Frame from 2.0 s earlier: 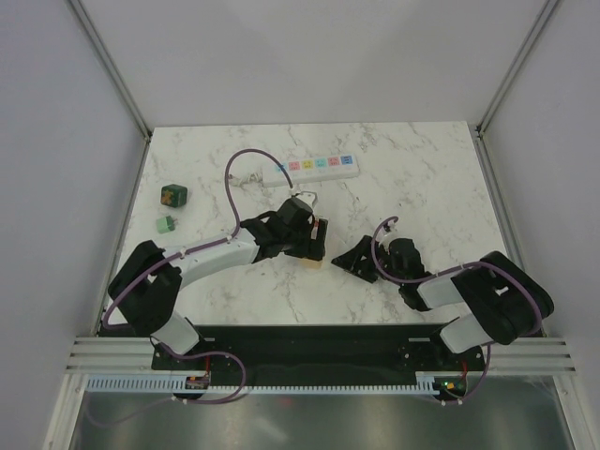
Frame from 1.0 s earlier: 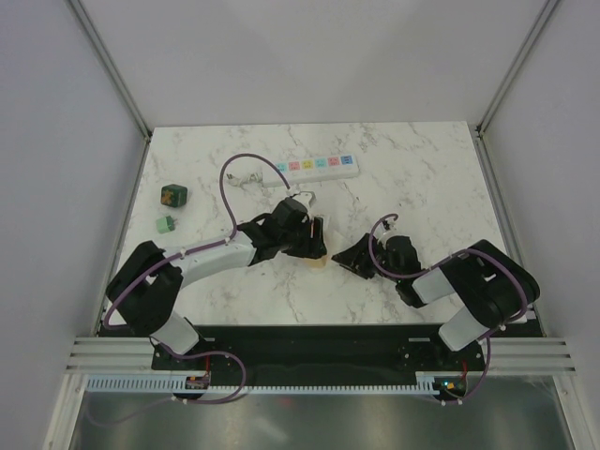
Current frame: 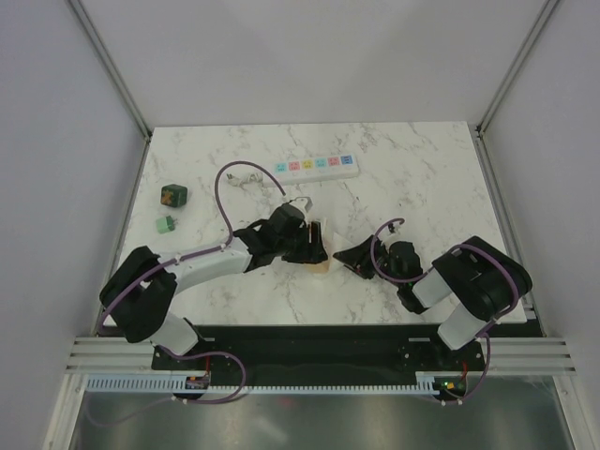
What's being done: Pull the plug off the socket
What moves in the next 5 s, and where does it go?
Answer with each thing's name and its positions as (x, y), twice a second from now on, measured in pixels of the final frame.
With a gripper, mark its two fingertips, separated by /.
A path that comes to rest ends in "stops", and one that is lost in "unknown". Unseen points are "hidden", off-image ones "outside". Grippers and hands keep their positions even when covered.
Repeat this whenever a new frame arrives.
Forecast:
beige cube plug: (318, 260) (315, 262) (315, 261) (313, 255) (315, 260) (310, 261) (291, 258) (219, 246) (190, 242) (174, 247) (174, 247)
white cube plug with orange print: (319, 229) (313, 232) (313, 231) (309, 224) (310, 227) (310, 227) (322, 219) stops
white triangular power socket: (330, 251) (329, 254) (329, 253) (327, 248) (328, 250) (329, 249) (335, 243) stops
robot's left gripper: (308, 256)/(327, 257) (303, 261)/(322, 262) (304, 262)/(322, 262) (302, 254)/(320, 254) (303, 259)/(321, 257) (302, 258)/(319, 255) (283, 257)/(302, 255) (197, 246)/(219, 242) (172, 238)/(191, 241) (162, 239)/(179, 245) (157, 239)/(181, 246)
robot's right gripper: (335, 255)/(339, 259) (334, 259)/(339, 261) (335, 258)/(339, 261) (333, 250)/(338, 253) (334, 253)/(339, 256) (337, 248)/(343, 252) (343, 241)/(348, 245) stops

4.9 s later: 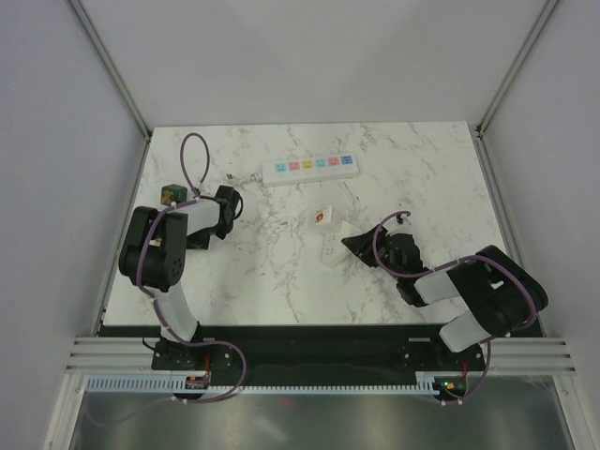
robot's left gripper: (157, 239)/(181, 246) (163, 235)/(194, 234) (220, 237)/(246, 227) (287, 234)/(310, 229) (306, 218)/(328, 217) (319, 220)/(336, 219) (323, 221)/(340, 219) (325, 219)/(343, 220) (323, 222)/(340, 219) (318, 226)/(335, 222) (315, 228)/(332, 224)

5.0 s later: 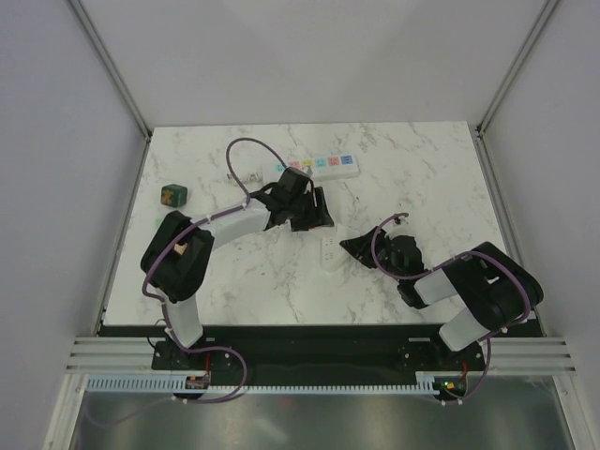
white cube plug with orange print: (320, 222) (316, 226) (316, 226) (312, 225) (310, 228) (313, 227) (306, 228) (294, 229) hidden hidden (192, 153)
robot's left gripper: (315, 228)/(332, 224) (309, 231)/(325, 226) (308, 229)/(325, 226) (303, 229)/(321, 226) (300, 233)/(318, 230) (300, 236)/(315, 231) (302, 236)/(316, 231) (289, 238)/(307, 236) (255, 227)/(276, 226) (197, 178)/(218, 181) (185, 149)/(201, 155)

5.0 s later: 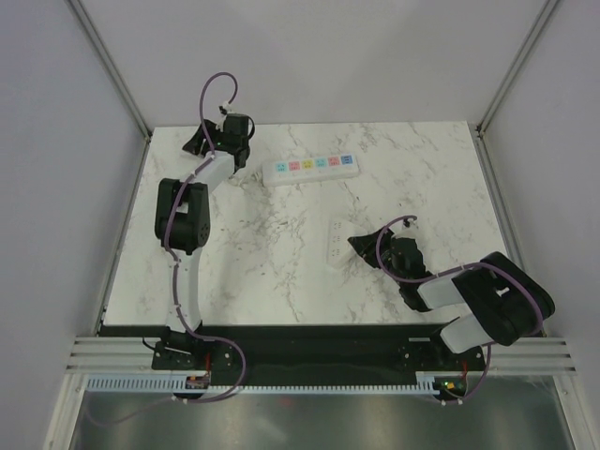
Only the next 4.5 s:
white cube plug with orange print: (192, 153) (188, 159) (188, 162) stops
white triangular power socket: (343, 242) (343, 242) (343, 242) (343, 242) (343, 241) (342, 239) (342, 221) (337, 205) (340, 206) (348, 214)
robot's left gripper: (184, 148)/(200, 154) (181, 152)/(195, 159) (174, 162)/(188, 169) (173, 166)/(196, 174) (195, 154)/(225, 146) (255, 241)/(280, 235) (275, 268)/(293, 268) (271, 272)/(287, 274) (268, 276)/(284, 274) (251, 283)/(273, 270)
robot's right gripper: (351, 240)/(357, 244) (351, 240)/(356, 244) (351, 239)/(356, 243) (351, 239)/(356, 243) (351, 239)/(356, 243) (349, 236)/(355, 240) (346, 211)/(353, 214) (340, 201)/(347, 205) (350, 212)/(374, 221) (361, 255)/(388, 261)

